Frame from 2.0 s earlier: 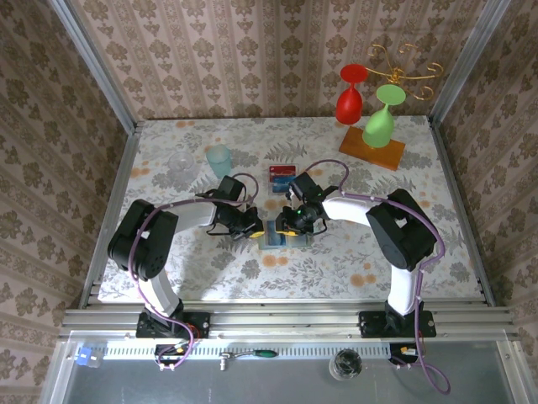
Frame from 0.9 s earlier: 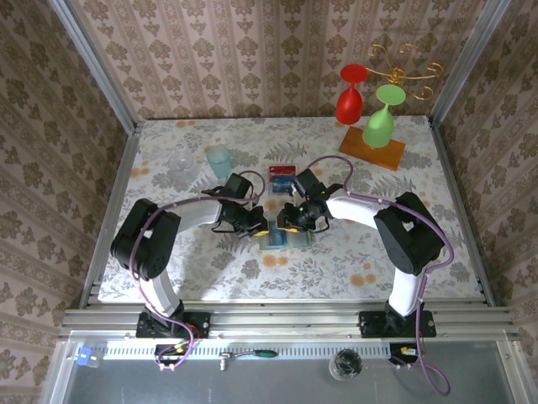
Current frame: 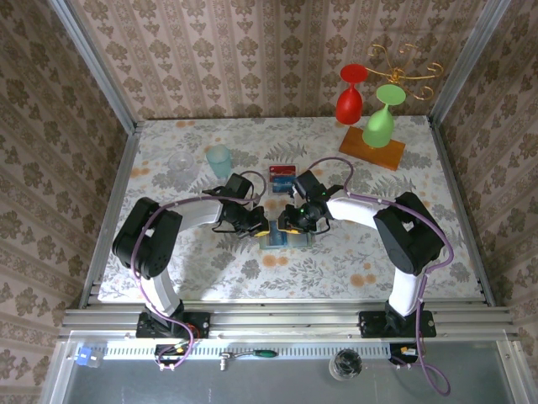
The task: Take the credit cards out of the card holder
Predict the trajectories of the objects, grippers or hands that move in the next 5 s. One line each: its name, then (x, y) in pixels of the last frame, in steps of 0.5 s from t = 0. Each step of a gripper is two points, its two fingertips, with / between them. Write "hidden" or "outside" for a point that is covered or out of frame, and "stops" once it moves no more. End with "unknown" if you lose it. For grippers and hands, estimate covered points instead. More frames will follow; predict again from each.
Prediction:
blue credit card: (277, 233) (277, 233) (277, 233) (277, 233) (279, 232) (283, 231) (290, 231) (293, 231) (290, 231) (290, 230) (292, 215)
robot's right gripper: (281, 228)/(287, 229) (282, 228)/(288, 230) (281, 230)/(287, 232) (282, 230)/(285, 231) (285, 229)/(286, 229) (290, 226)/(291, 226) (298, 227)/(299, 228) (299, 228)/(300, 228) (288, 229)/(290, 230) (290, 228)/(291, 228) (294, 214)/(294, 214)

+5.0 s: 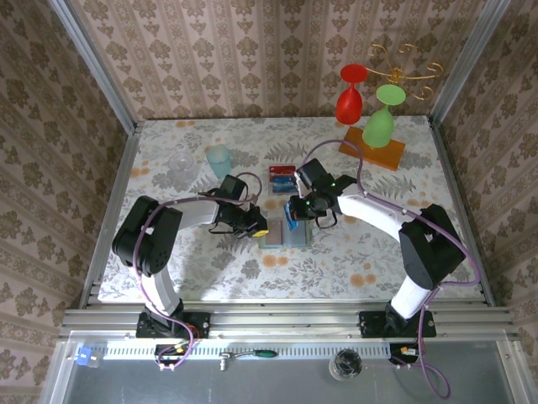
blue credit card: (292, 215) (295, 200) (288, 183) (285, 177) (287, 179) (284, 180) hidden (283, 180) stops
robot's left gripper: (267, 231)/(268, 230) (263, 227)/(264, 226) (259, 219)/(260, 218) (254, 216)/(255, 215) (253, 216)/(255, 215) (254, 216)/(256, 215) (256, 219)/(258, 219) (259, 230)/(259, 230) (260, 233)/(260, 233) stops
robot's right gripper: (294, 214)/(294, 214) (300, 199)/(300, 199) (291, 181)/(291, 181) (289, 170)/(289, 170) (290, 174)/(290, 172) (291, 182)/(293, 177) (275, 184)/(281, 179) (271, 210)/(276, 209) (271, 226)/(277, 227) (270, 232)/(278, 234) (272, 234)/(280, 235)

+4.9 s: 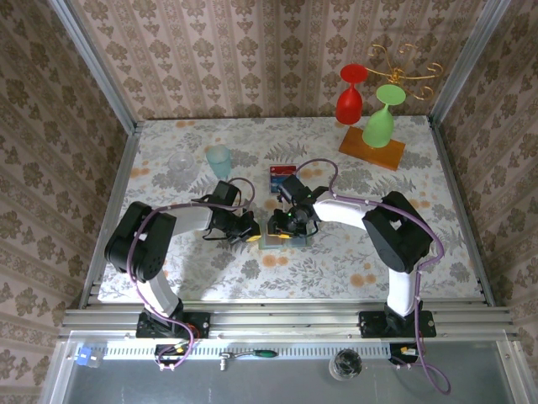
robot's left gripper: (260, 236)/(260, 236) (260, 236)/(260, 236) (260, 236)/(260, 236) (263, 227)/(264, 226) (267, 229)/(270, 228) (270, 230)/(273, 228) (277, 223)/(279, 221) (288, 224)/(292, 222) (298, 222)/(303, 220) (294, 225)/(299, 223) (282, 227)/(286, 224)
robot's right gripper: (271, 233)/(279, 235) (274, 234)/(283, 235) (277, 232)/(284, 234) (278, 231)/(284, 234) (278, 231)/(285, 234) (278, 231)/(285, 234) (283, 225)/(290, 228) (297, 219)/(303, 222) (309, 220)/(315, 224) (307, 221)/(313, 225) (290, 220)/(297, 223)

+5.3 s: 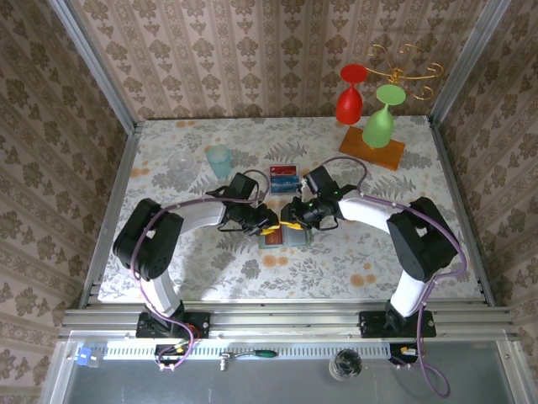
robot's left gripper: (274, 229)/(278, 226) (265, 230)/(269, 227) (267, 230)/(268, 229) stops

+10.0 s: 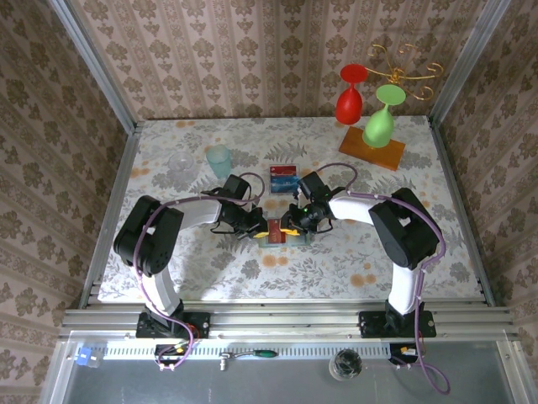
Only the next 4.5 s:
red credit card: (277, 231) (276, 231) (277, 231) (281, 230) (286, 230) (290, 231) (292, 225) (296, 215) (296, 195) (292, 175)
robot's left gripper: (267, 233)/(267, 233) (267, 233)/(267, 233) (267, 233)/(267, 233) (267, 233)/(267, 233) (267, 233)/(268, 233) (268, 233)/(268, 233) (269, 234)/(269, 234) (268, 229)/(268, 229) (261, 230)/(261, 230) (253, 234)/(253, 234)
robot's right gripper: (282, 229)/(286, 231) (282, 229)/(285, 231) (281, 230)/(283, 231) (284, 230)/(285, 230) (293, 228)/(293, 228) (294, 228)/(294, 228) (295, 223)/(295, 223) (299, 213)/(299, 213) (298, 192)/(298, 192) (291, 166)/(291, 166)

